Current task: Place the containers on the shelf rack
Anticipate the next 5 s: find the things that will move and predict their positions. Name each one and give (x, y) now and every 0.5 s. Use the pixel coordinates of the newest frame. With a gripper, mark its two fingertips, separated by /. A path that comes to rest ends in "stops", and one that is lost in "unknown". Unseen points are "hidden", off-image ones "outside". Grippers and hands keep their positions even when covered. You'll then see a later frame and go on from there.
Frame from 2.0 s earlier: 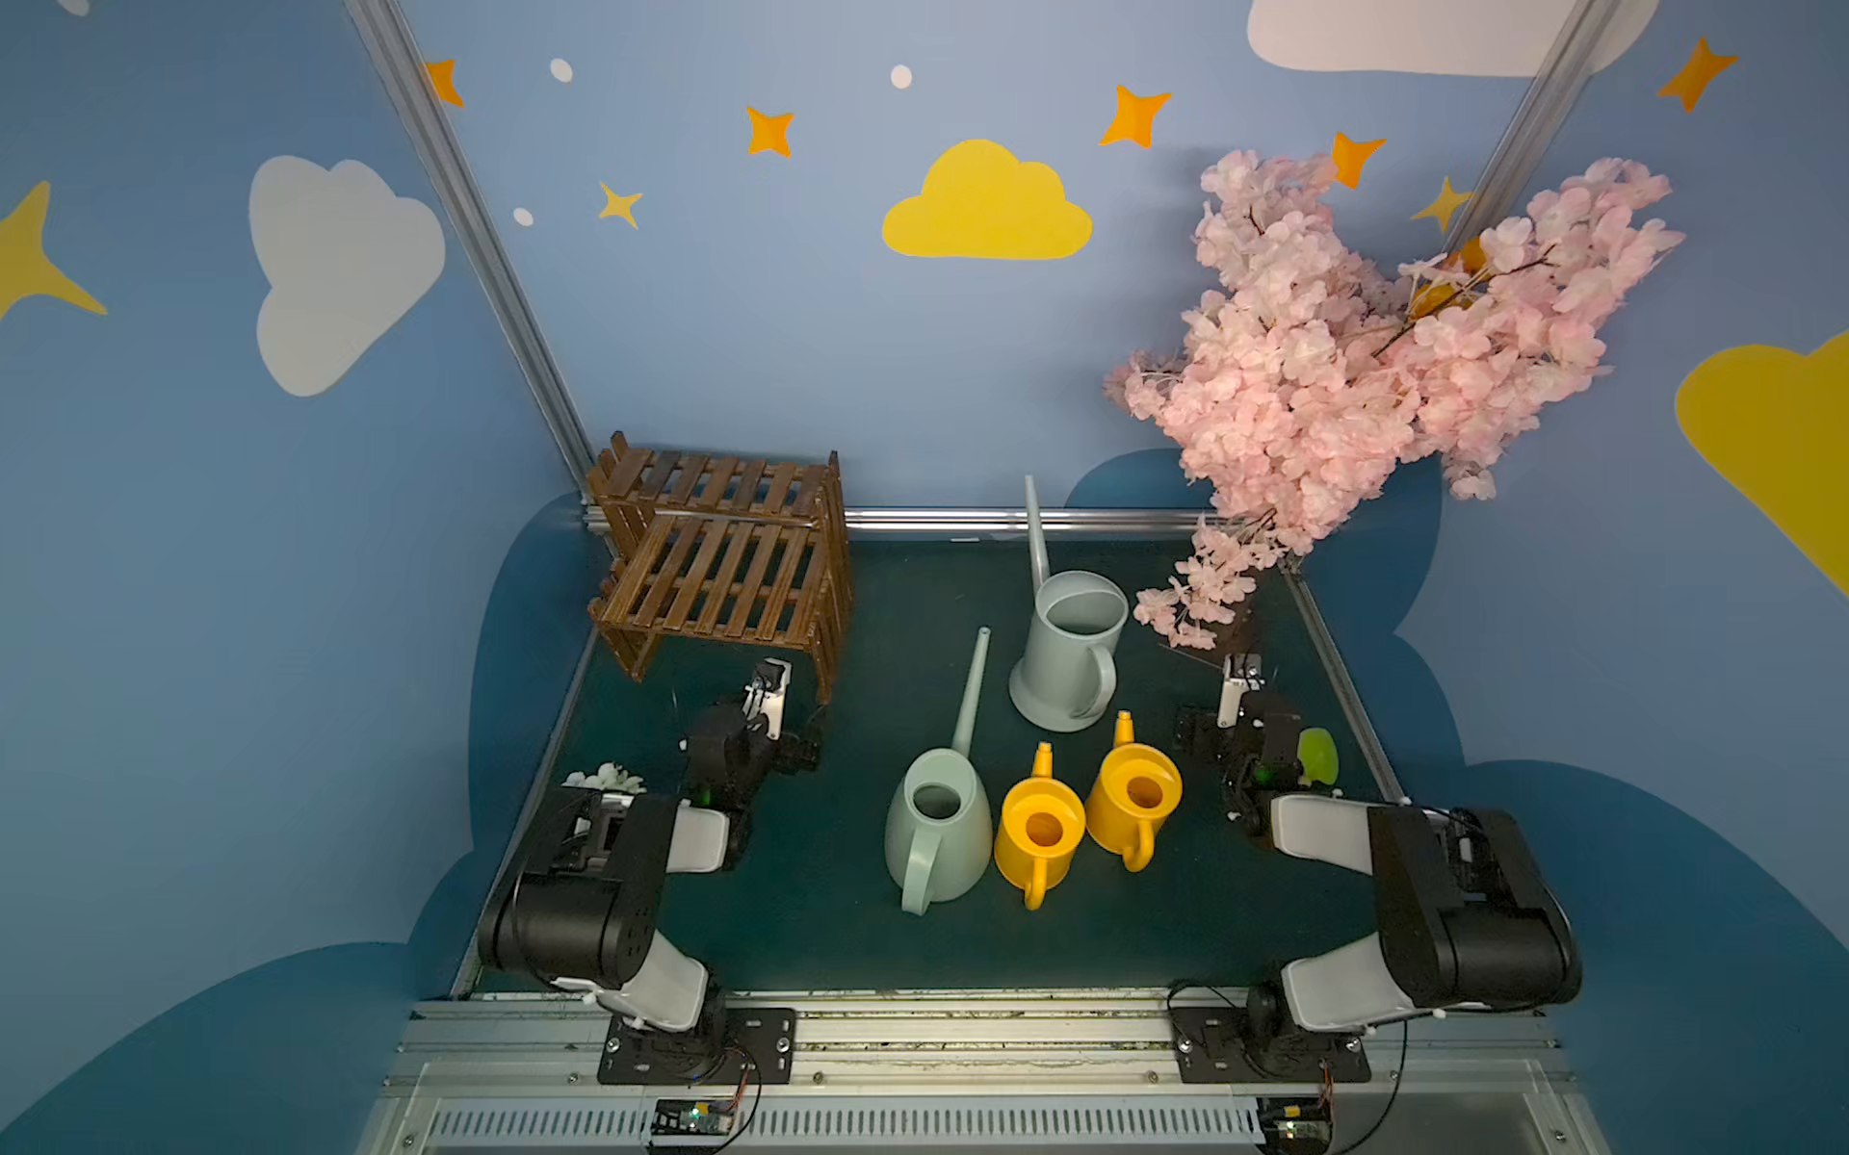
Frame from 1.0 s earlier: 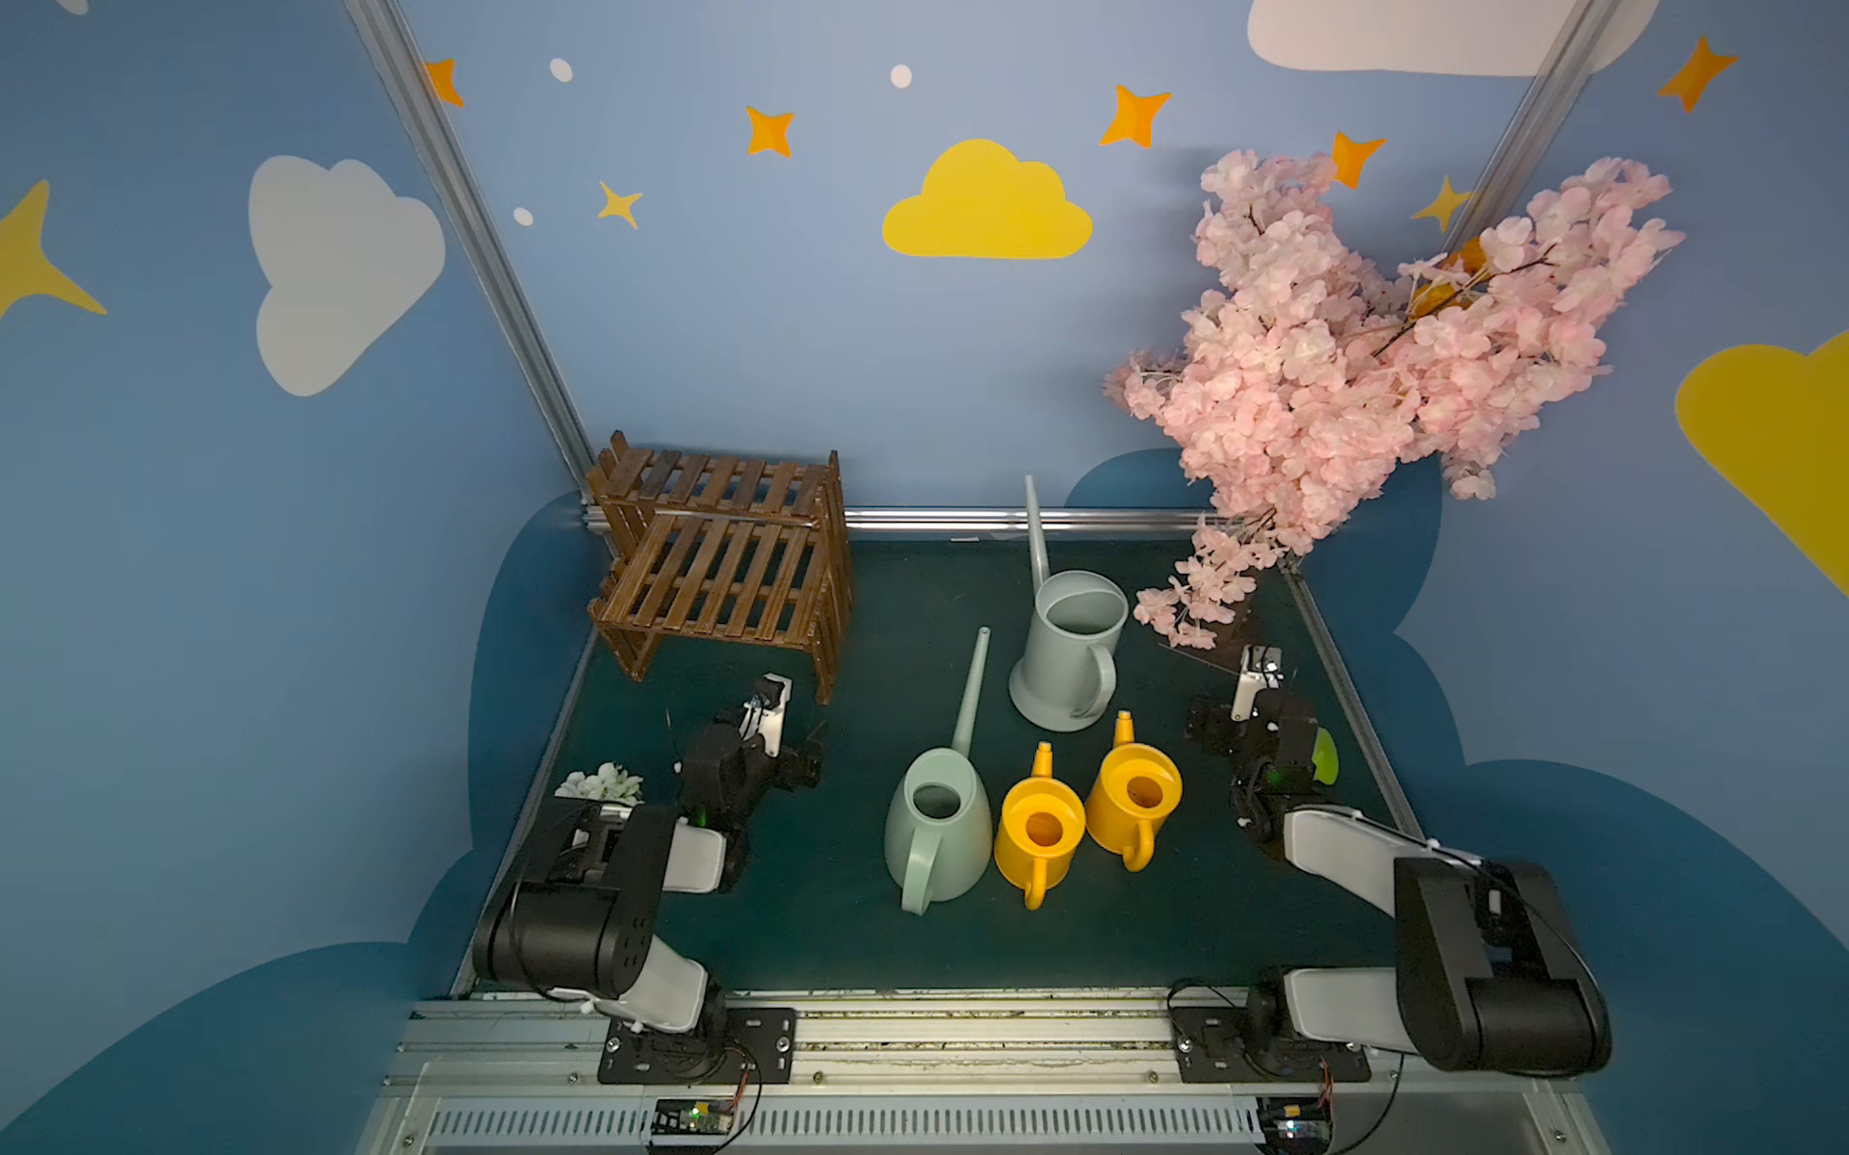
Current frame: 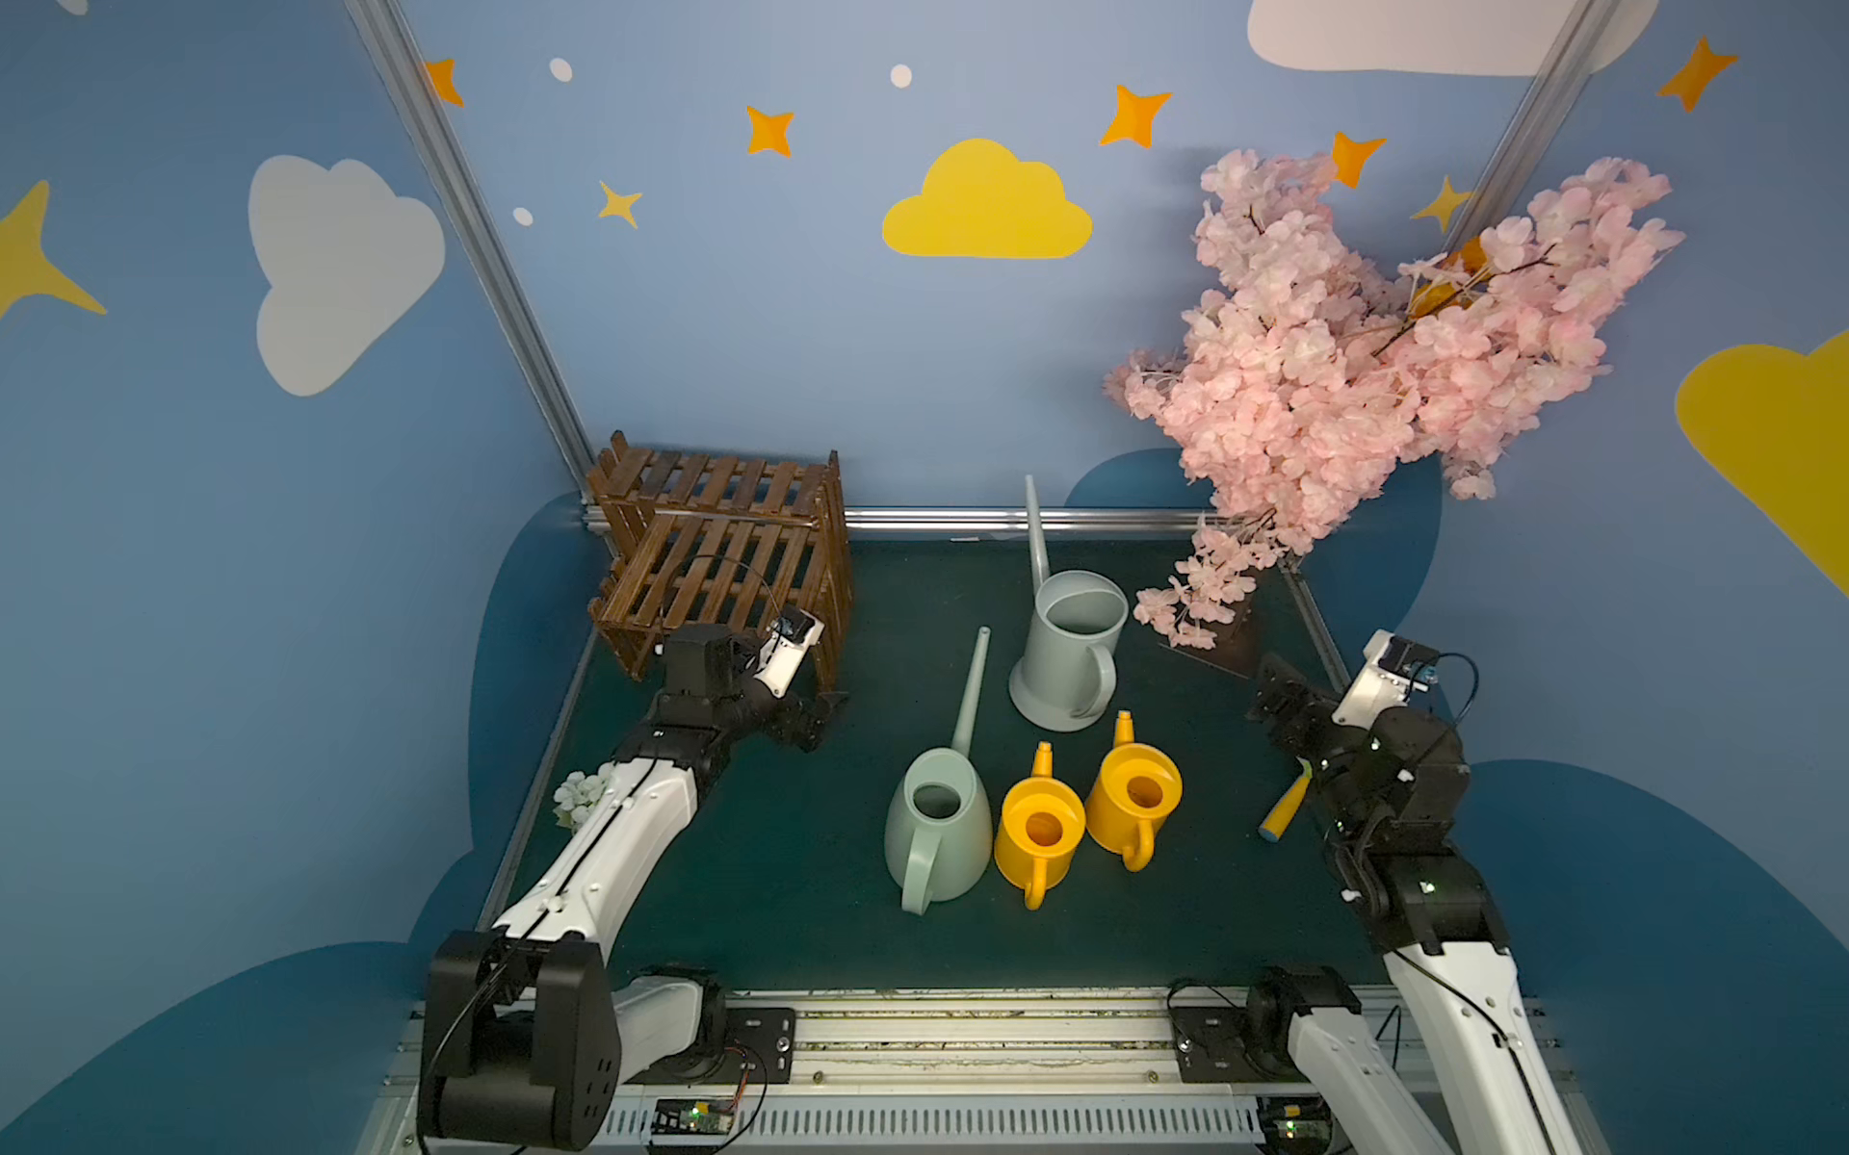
brown wooden shelf rack: (725, 563) (725, 563) (725, 563) (725, 563) (725, 563) (726, 563) (744, 566) (791, 578) (827, 582) (843, 571) (877, 564)
left gripper: (844, 702)/(818, 748) (756, 670)/(732, 716) (655, 592)/(644, 627) (645, 589)/(637, 621) (641, 584)/(633, 610) (639, 592)/(630, 618) (656, 591)/(647, 617) (702, 601)/(691, 627) (741, 609)/(732, 635) (759, 606)/(753, 632) (781, 597)/(778, 623)
right gripper: (1251, 710)/(1268, 664) (1076, 658)/(1074, 605) (826, 658)/(817, 611) (810, 657)/(803, 615) (806, 653)/(803, 615) (806, 653)/(803, 615) (810, 653)/(807, 615) (830, 655)/(827, 614) (876, 643)/(870, 605) (878, 629)/(873, 592) (878, 627)/(873, 587)

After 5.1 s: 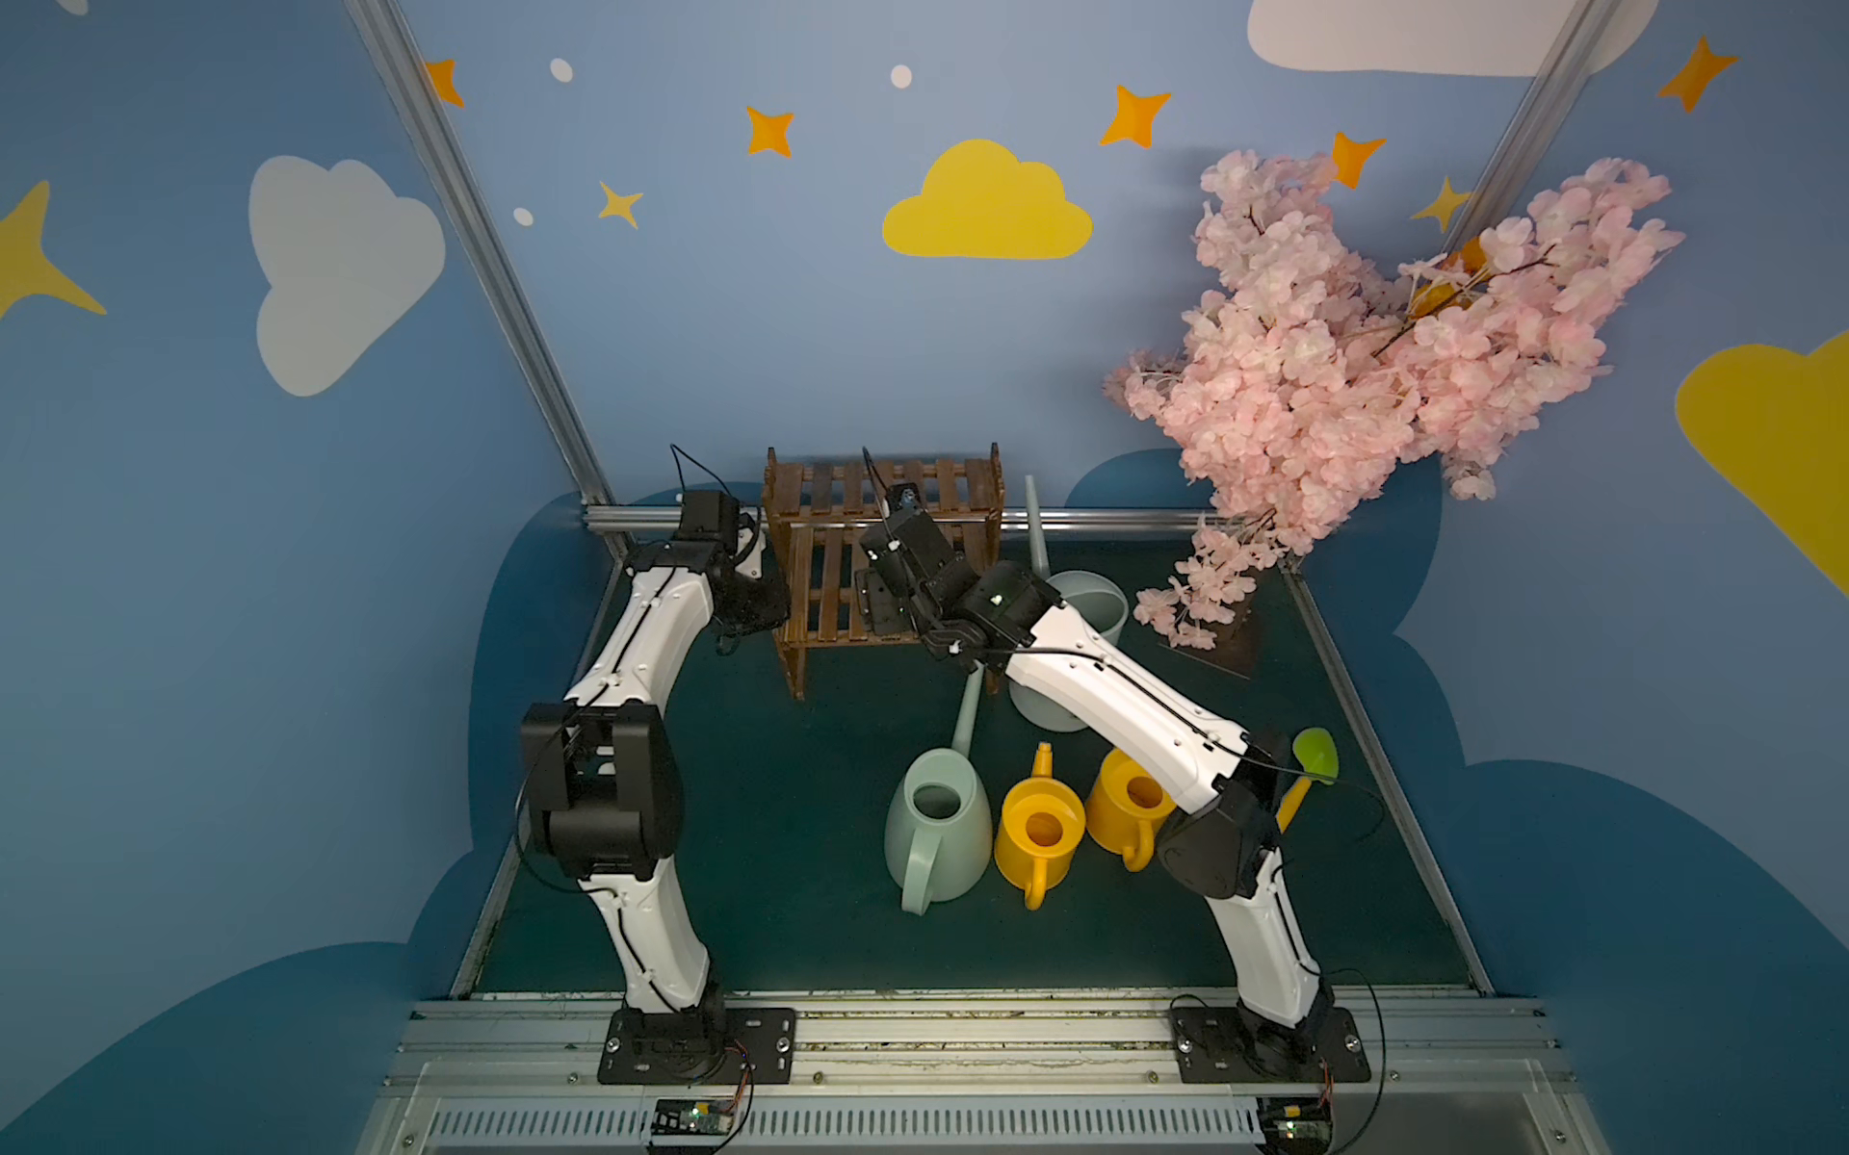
cylindrical grey-blue watering can: (1066, 644) (1066, 644) (1066, 644) (1066, 644) (1066, 644) (1068, 640) (1075, 624) (1082, 597) (1073, 548) (1042, 479) (987, 438)
left gripper: (786, 595)/(783, 621) (801, 590)/(796, 621) (820, 626)/(803, 660) (836, 658)/(808, 696) (837, 656)/(810, 694) (827, 648)/(804, 685) (814, 629)/(797, 665) (798, 598)/(790, 630) stops
right gripper: (878, 627)/(873, 586) (889, 634)/(883, 592) (981, 670)/(975, 621) (1064, 705)/(1058, 653) (1069, 709)/(1070, 668) (1069, 697)/(1083, 669) (1075, 682)/(1091, 659) (1089, 662)/(1102, 639) (1092, 627)/(1106, 605) (1070, 577)/(1087, 560) (998, 533)/(1015, 522)

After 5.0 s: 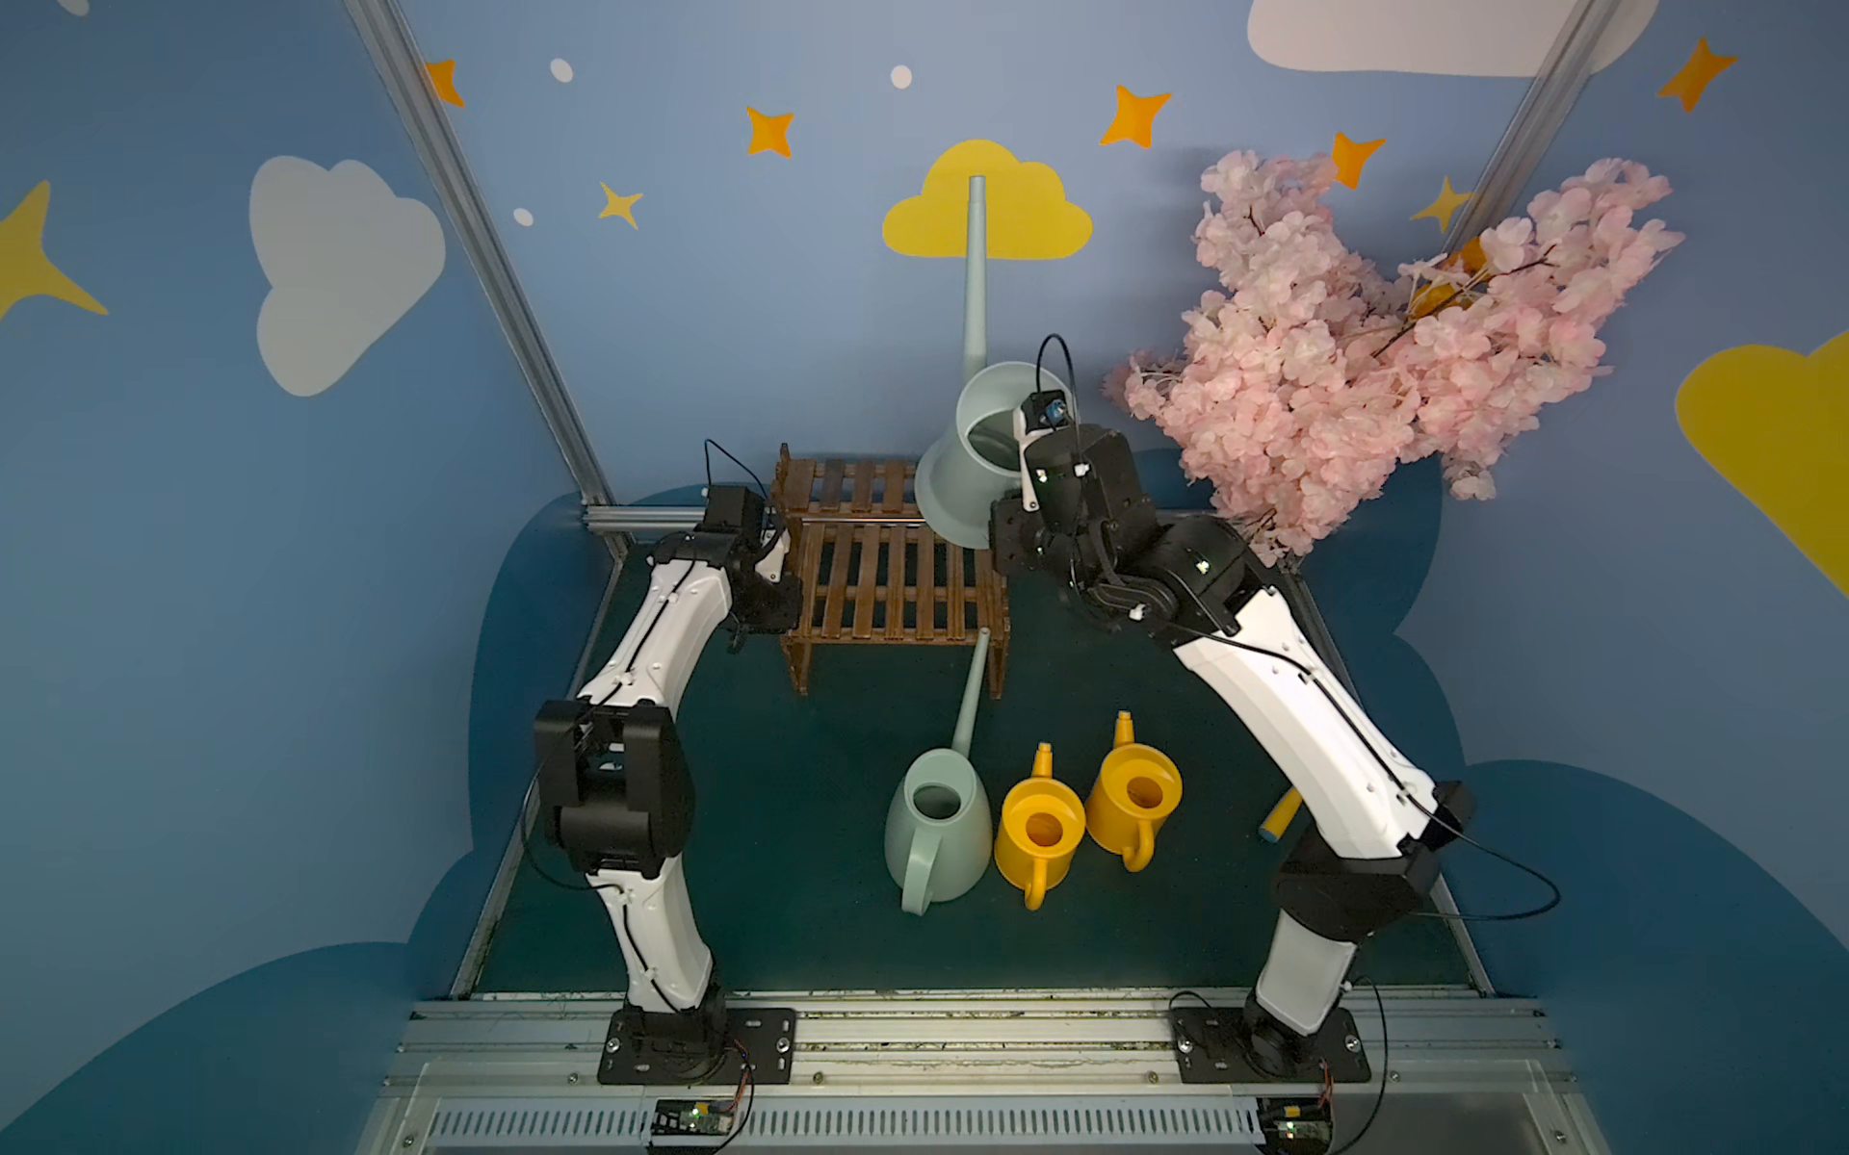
right gripper: (1000, 534)/(1017, 523) (976, 523)/(994, 511) (976, 523)/(994, 511) (983, 517)/(1000, 505) (991, 501)/(1008, 489) (989, 493)/(1007, 481) (981, 492)/(999, 480) (971, 494)/(991, 482) stops

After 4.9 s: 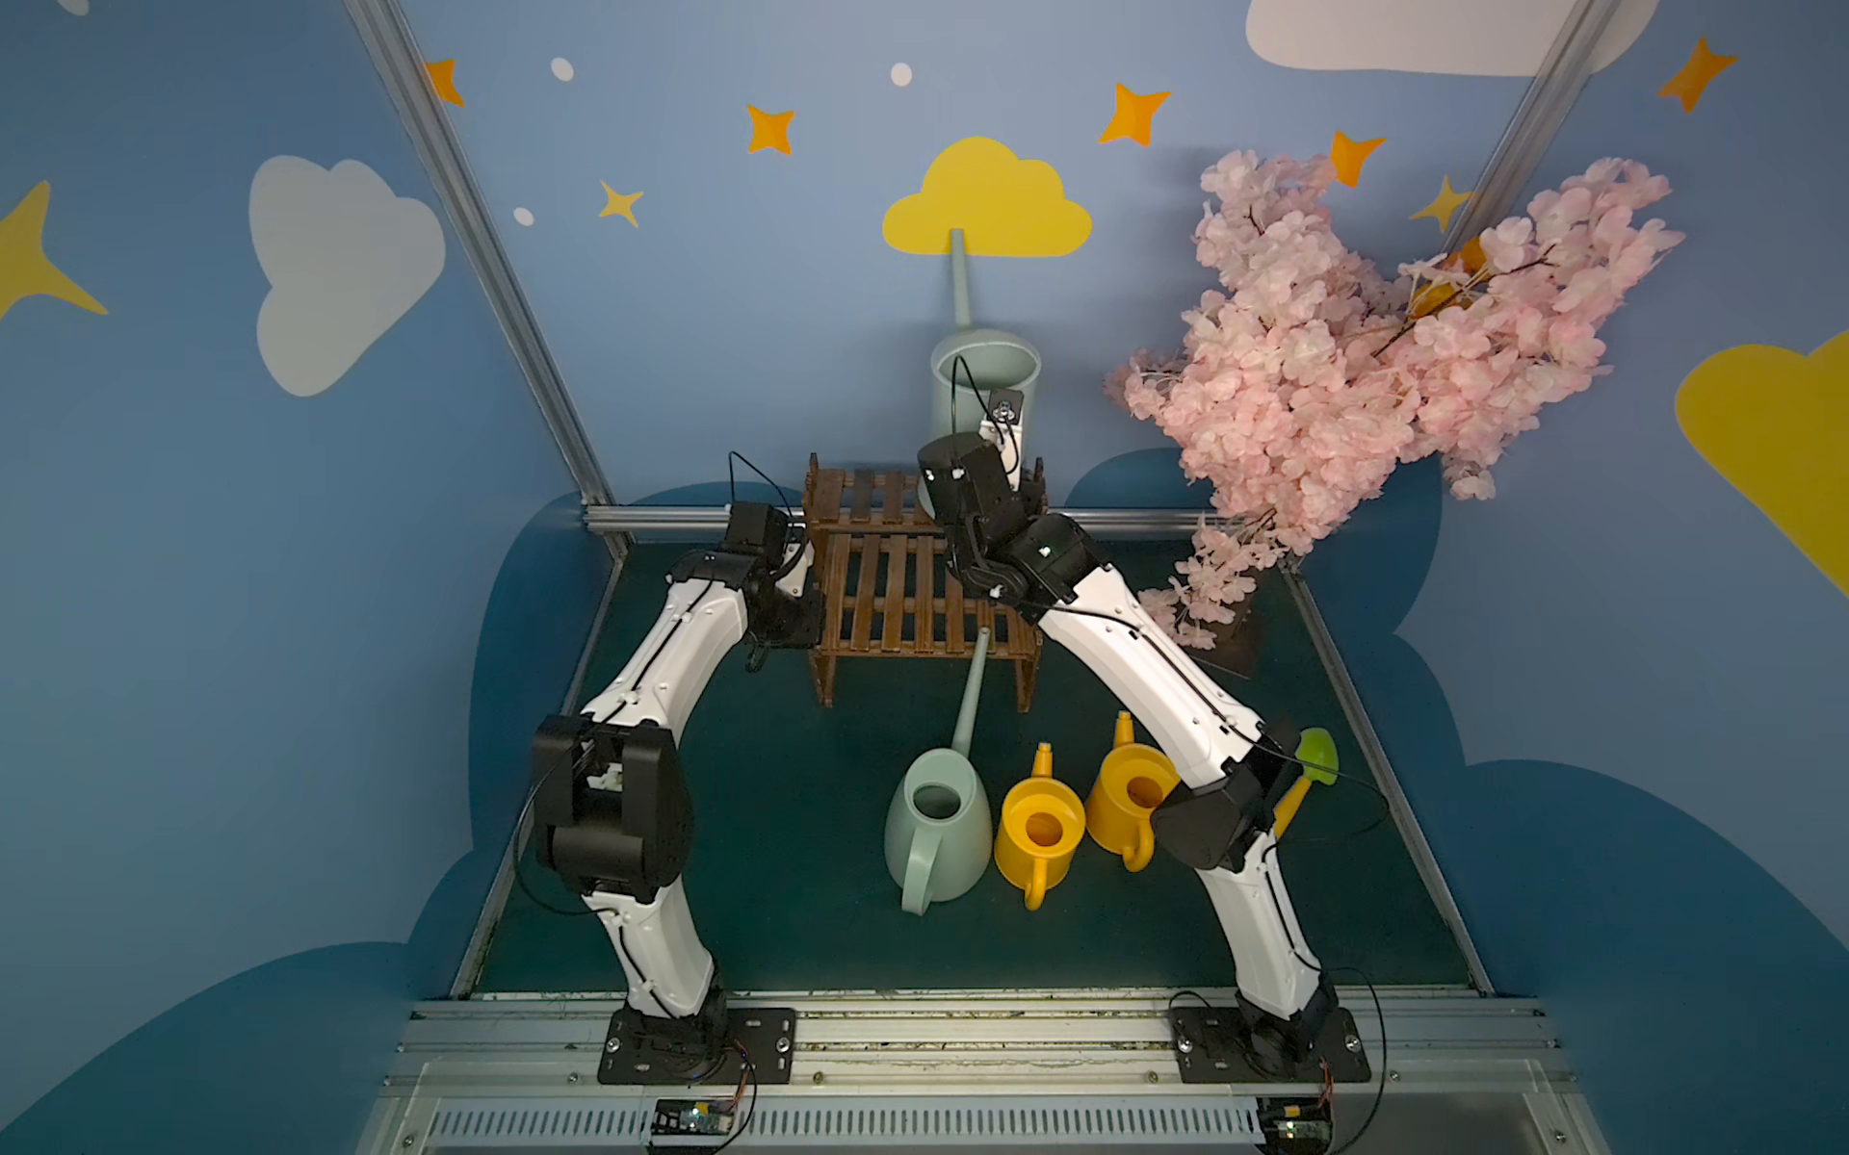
left gripper: (823, 612)/(818, 638) (824, 614)/(818, 643) (829, 625)/(820, 654) (832, 641)/(820, 673) (838, 659)/(820, 694) (877, 728)/(849, 761) (896, 767)/(864, 799) (896, 765)/(864, 797) (898, 765)/(866, 797) (893, 798)/(859, 825) (895, 828)/(860, 852)
right gripper: (965, 491)/(1000, 482) (965, 492)/(1004, 484) (965, 502)/(1009, 493) (971, 531)/(1014, 517) (991, 583)/(1018, 553) (1020, 668)/(1025, 620) (999, 705)/(1002, 660) (971, 705)/(982, 669) (968, 712)/(984, 685) (980, 726)/(995, 700) (999, 736)/(1007, 708)

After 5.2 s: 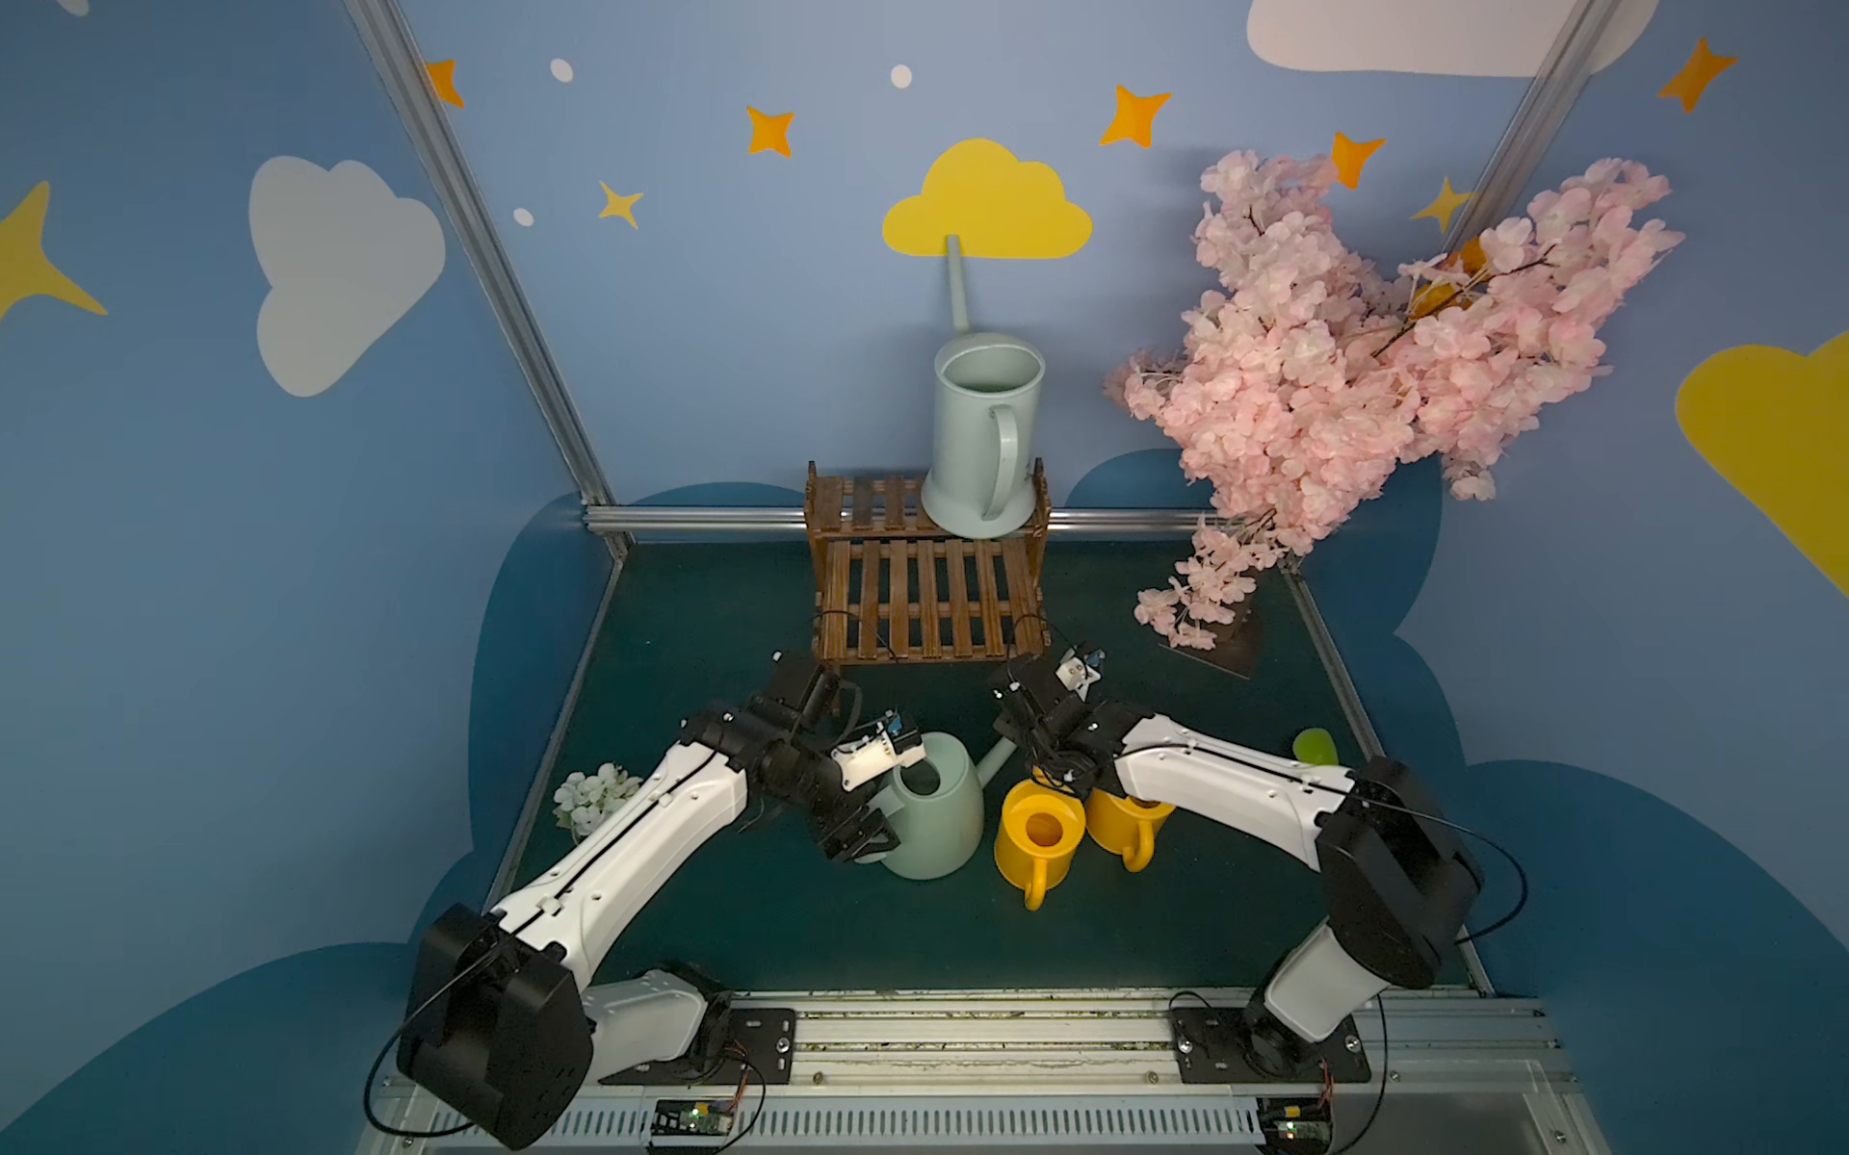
tapered sage-green watering can: (930, 800) (938, 790) (934, 778) (929, 765) (910, 756) (857, 744) (770, 686) (722, 579) (774, 449) (822, 425) (853, 433)
left gripper: (896, 837)/(861, 860) (895, 812)/(869, 832) (888, 793)/(862, 816) (878, 777)/(852, 800) (857, 769)/(832, 792) (810, 765)/(788, 788) (732, 726)/(714, 744) (695, 628)/(675, 639) (766, 498)/(745, 506) (821, 466)/(800, 470) (852, 465)/(832, 468)
right gripper: (1005, 739)/(1011, 710) (1014, 739)/(1020, 710) (1015, 734)/(1022, 699) (1020, 719)/(1031, 677) (1034, 694)/(1049, 652) (1054, 676)/(1067, 628) (1057, 666)/(1060, 612) (1019, 681)/(1004, 626) (1014, 704)/(996, 644) (1022, 721)/(1008, 662) (1033, 735)/(1021, 677)

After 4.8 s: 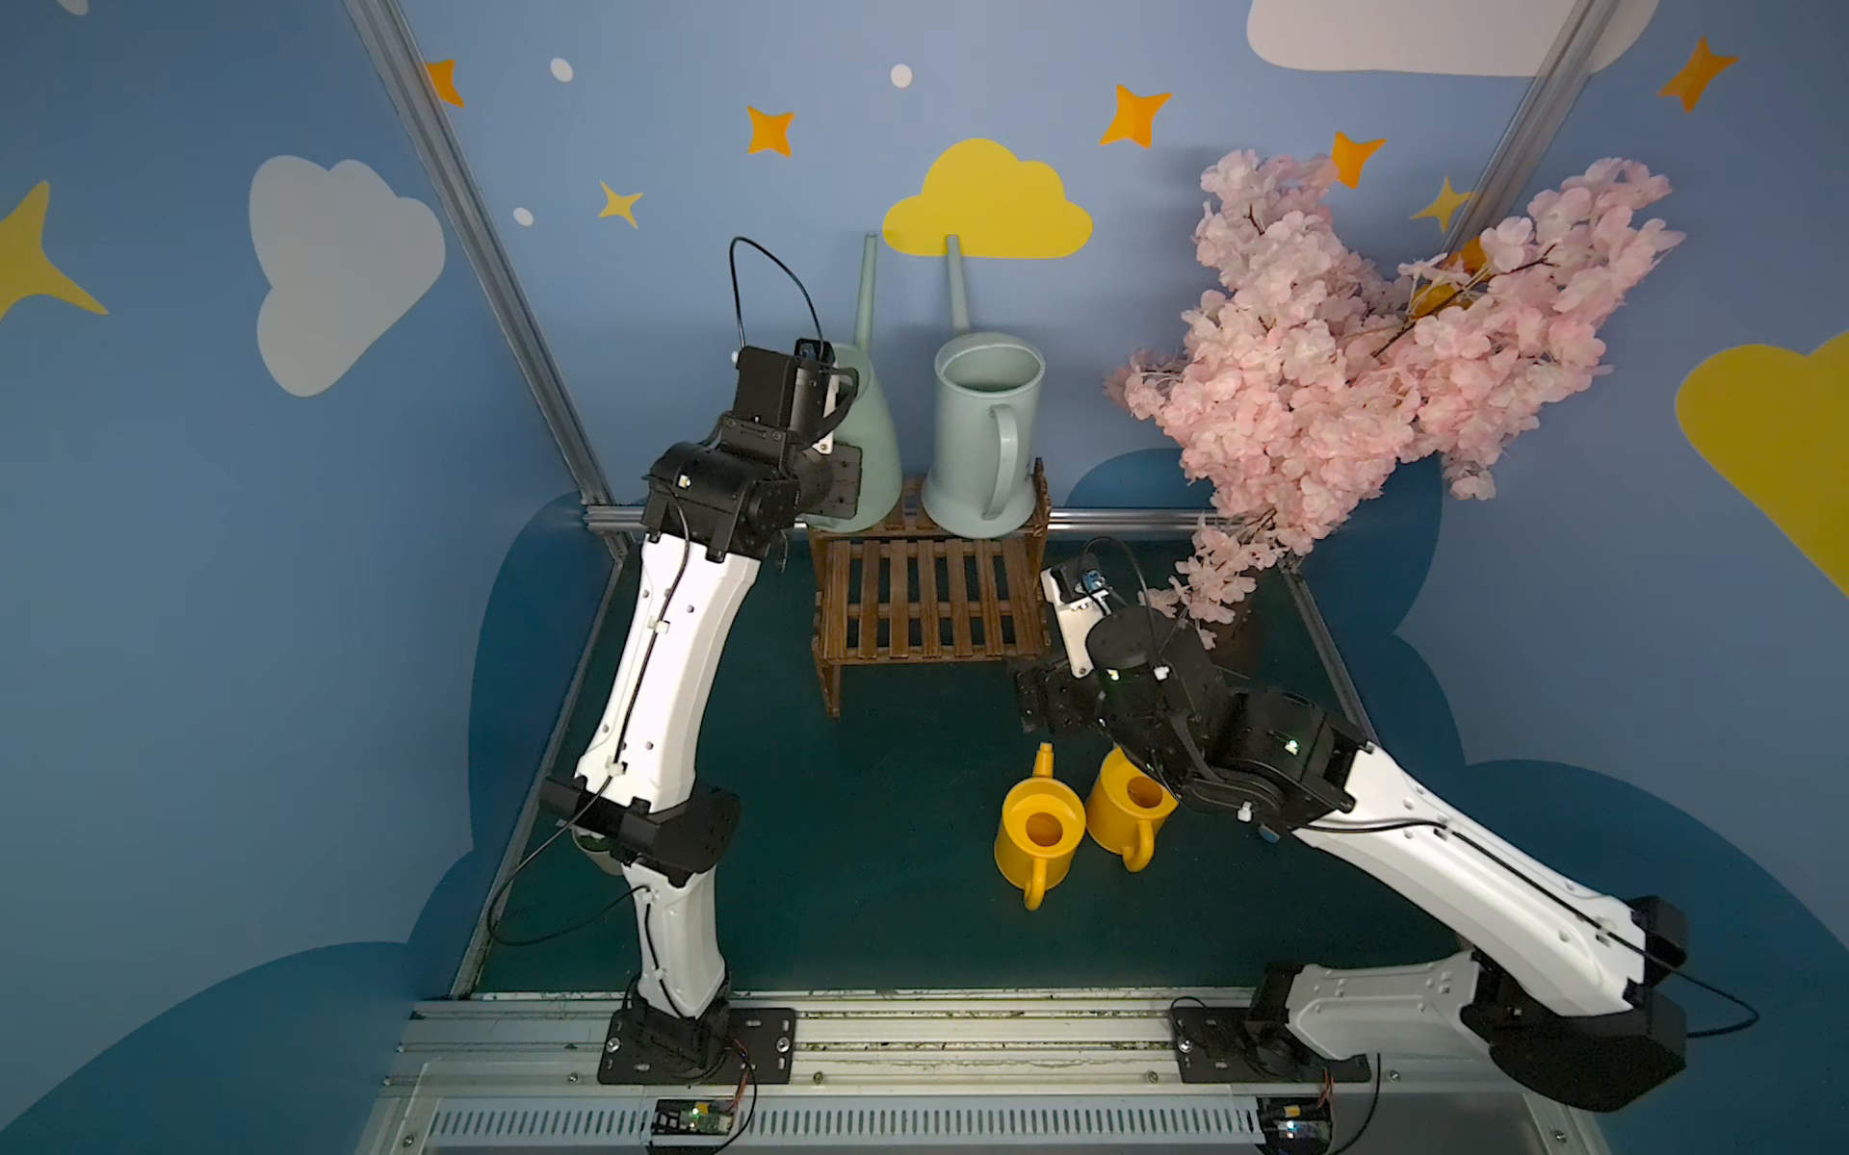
left gripper: (846, 465)/(826, 468) (859, 465)/(839, 468) (868, 465)/(843, 468) (874, 464)/(840, 467) (871, 475)/(834, 483) (855, 513)/(826, 536) (838, 552)/(818, 589) (838, 655)/(820, 695) (831, 683)/(814, 723) stops
right gripper: (1029, 731)/(1017, 673) (1039, 740)/(1028, 682) (1049, 742)/(1040, 688) (1052, 746)/(1044, 691) (1055, 754)/(1046, 699) (1056, 770)/(1046, 713) (1057, 786)/(1046, 728) (978, 906)/(981, 848) (967, 916)/(979, 865) (961, 897)/(976, 857) (983, 884)/(995, 848)

